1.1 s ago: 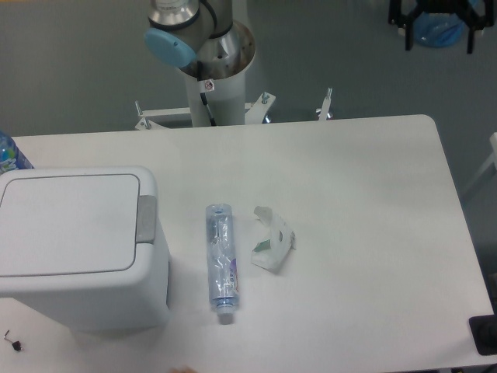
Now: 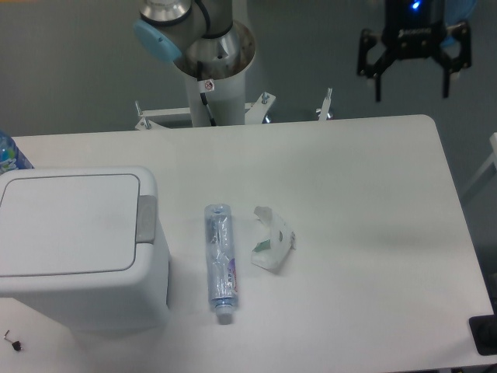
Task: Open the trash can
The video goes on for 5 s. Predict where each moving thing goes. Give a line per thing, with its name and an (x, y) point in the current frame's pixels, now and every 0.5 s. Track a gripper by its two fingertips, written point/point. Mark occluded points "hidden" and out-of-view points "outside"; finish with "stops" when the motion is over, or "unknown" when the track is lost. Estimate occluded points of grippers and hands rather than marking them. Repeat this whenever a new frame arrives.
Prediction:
gripper: (445, 96)/(382, 101) (388, 136)/(326, 141) (333, 167)/(273, 173) (288, 190)/(228, 194) (260, 206)/(201, 212) (236, 212)/(176, 216) (222, 218)/(162, 220) (220, 218)/(160, 220) (214, 220)/(154, 221) stops

